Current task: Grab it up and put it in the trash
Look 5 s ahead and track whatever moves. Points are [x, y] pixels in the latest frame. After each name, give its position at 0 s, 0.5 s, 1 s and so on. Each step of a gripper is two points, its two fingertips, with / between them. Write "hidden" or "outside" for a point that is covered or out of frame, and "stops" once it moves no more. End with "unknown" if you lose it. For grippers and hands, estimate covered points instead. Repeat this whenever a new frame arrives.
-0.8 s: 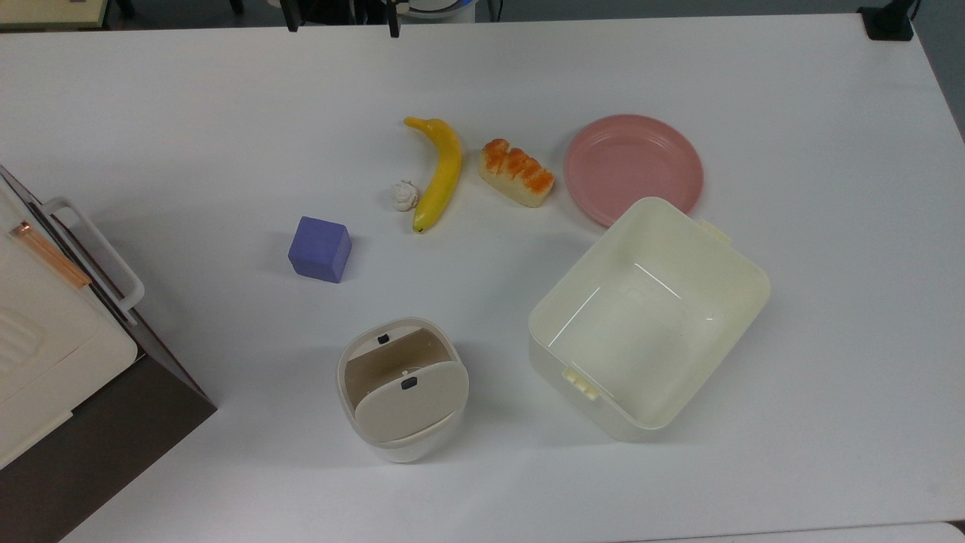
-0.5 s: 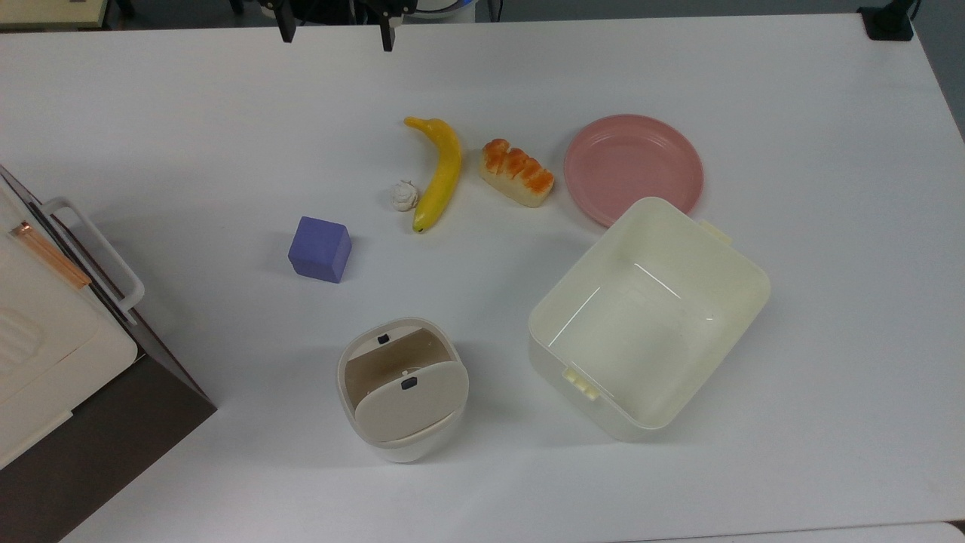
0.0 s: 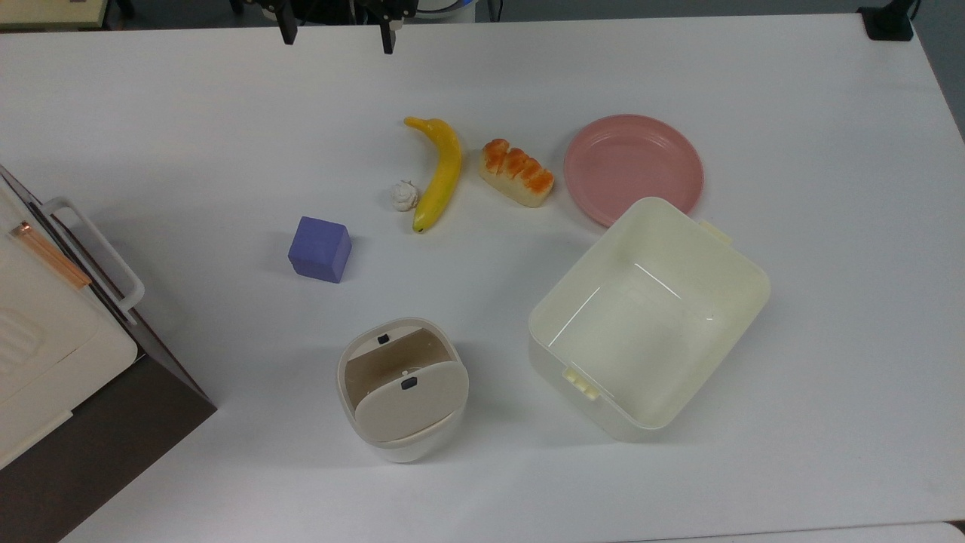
gripper: [296, 43]/[384, 50] [291, 45]/[379, 50] [291, 45]/[379, 50] [298, 48]/[384, 52] [308, 53]/[391, 57] [361, 117]/[431, 136] [320, 142]/[383, 151] [374, 180]/[436, 185] [363, 192]/[419, 199] [368, 193]/[417, 199] [386, 200]/[403, 201]

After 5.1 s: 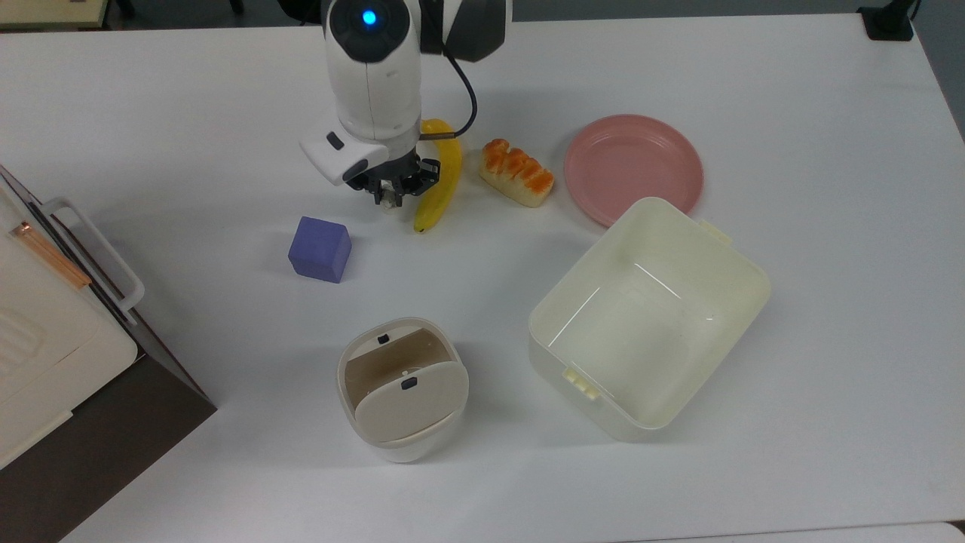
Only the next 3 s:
crumpled white paper ball: [388, 196] [366, 213] [379, 297] [388, 355] hidden hidden hidden
gripper: [384, 201]/[401, 203] [346, 206]/[363, 209] [345, 293]/[359, 301] [384, 341]/[397, 351] [366, 302]/[427, 340] [316, 113]/[397, 125] [248, 12]/[332, 22]

